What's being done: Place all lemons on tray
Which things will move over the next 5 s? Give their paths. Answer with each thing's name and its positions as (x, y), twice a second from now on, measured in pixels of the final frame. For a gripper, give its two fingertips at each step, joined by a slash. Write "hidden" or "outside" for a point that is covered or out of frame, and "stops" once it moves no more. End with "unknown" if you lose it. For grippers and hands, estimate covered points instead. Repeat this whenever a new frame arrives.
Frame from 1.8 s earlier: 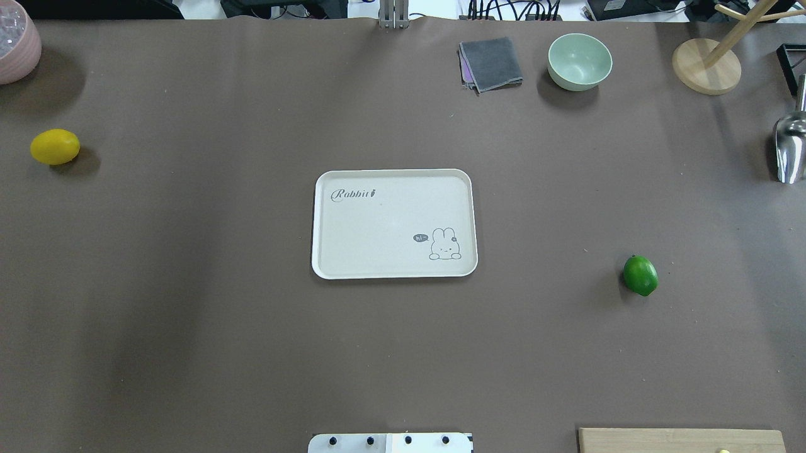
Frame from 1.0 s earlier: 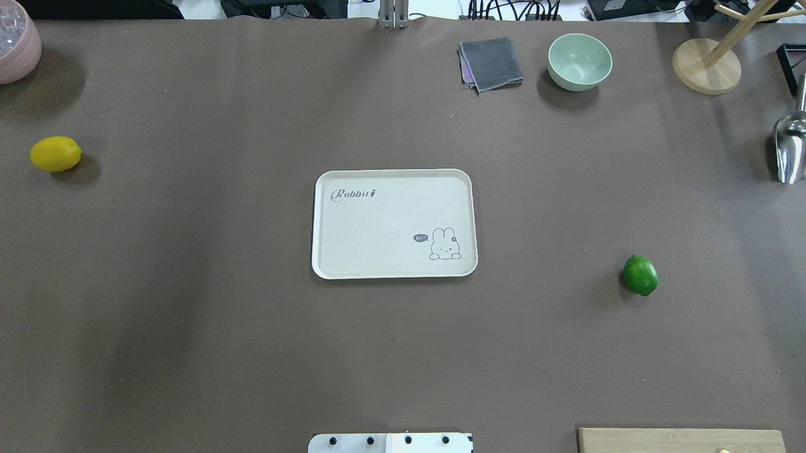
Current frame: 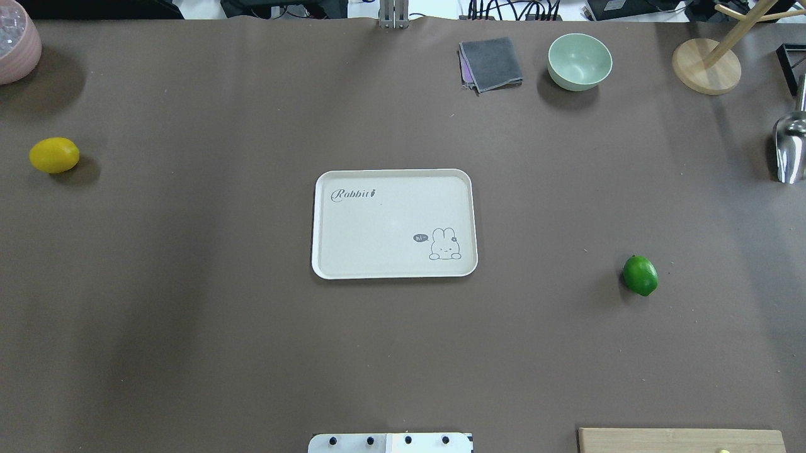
robot's right gripper: outside outside outside outside outside outside outside (765, 169)/(801, 153) (671, 185)/(709, 176) (637, 228)/(675, 219) (626, 258)/(666, 252)

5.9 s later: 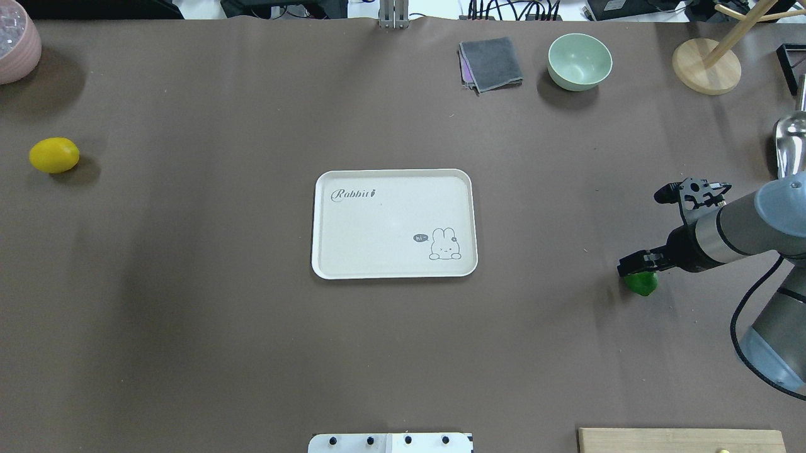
yellow lemon: (54, 155) (54, 155) (54, 155) (54, 155) (54, 155) (54, 155) (54, 155) (54, 155) (55, 155) (59, 147) (72, 123)
green lemon: (640, 276) (632, 273) (614, 256) (578, 237) (536, 228) (503, 224) (466, 228) (449, 232) (439, 237) (437, 242) (432, 243)
robot's left gripper: outside outside/(3, 145) (10, 140)/(46, 152) (12, 118)/(43, 145) (24, 126)/(48, 158) (52, 131)/(74, 163) (56, 129)/(77, 161) (51, 132)/(72, 164) (44, 140)/(66, 170) (49, 139)/(66, 163) (58, 110)/(77, 133)
robot's right gripper: (617, 272)/(655, 266) (615, 270)/(637, 266) (599, 248)/(621, 246) (565, 228)/(587, 229) (516, 216)/(540, 219) (478, 212)/(504, 216) (449, 219)/(475, 223) (430, 222)/(456, 227) (422, 227)/(448, 231) (423, 233)/(449, 237) (411, 239)/(436, 242)

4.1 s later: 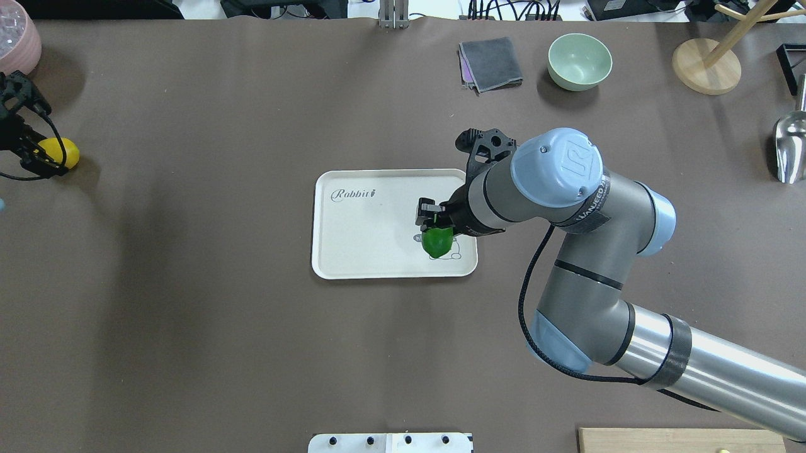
yellow lemon: (55, 155) (60, 146) (75, 117) (99, 102) (138, 107) (218, 141) (298, 176) (330, 202) (342, 212) stops
green lemon: (437, 238) (437, 244) (431, 242) (431, 234) (435, 222) stops
robot's left gripper: (44, 142)/(65, 171) (50, 134)/(68, 158) (62, 105)/(82, 127) (81, 87)/(104, 107) (122, 99)/(147, 116) (206, 132)/(236, 141) (285, 174)/(319, 175) (320, 206)/(354, 204) (323, 207)/(364, 205) (292, 191)/(336, 196) (192, 157)/(236, 167)
robot's right gripper: (422, 227)/(448, 232) (422, 234)/(448, 238) (411, 238)/(436, 241) (418, 227)/(442, 230) (418, 212)/(448, 216) (410, 176)/(454, 187) (472, 150)/(516, 160) (537, 148)/(579, 151) (579, 142)/(620, 143) (639, 132)/(680, 137) (736, 159)/(778, 155)

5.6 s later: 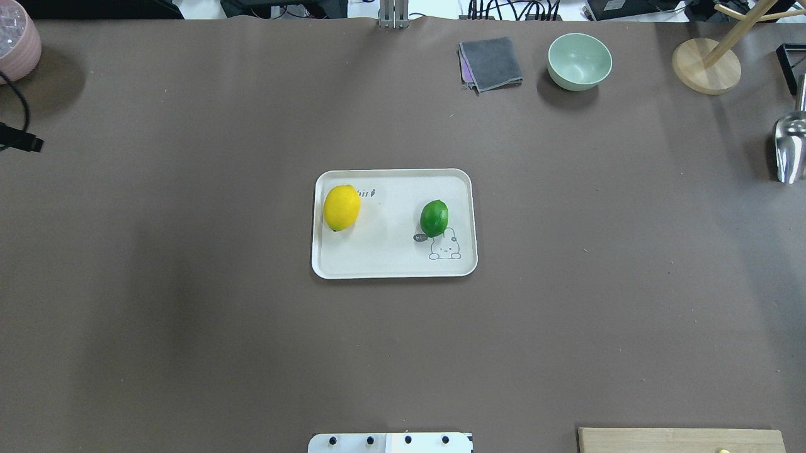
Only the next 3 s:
robot's left gripper: outside/(40, 146) outside outside outside outside stops

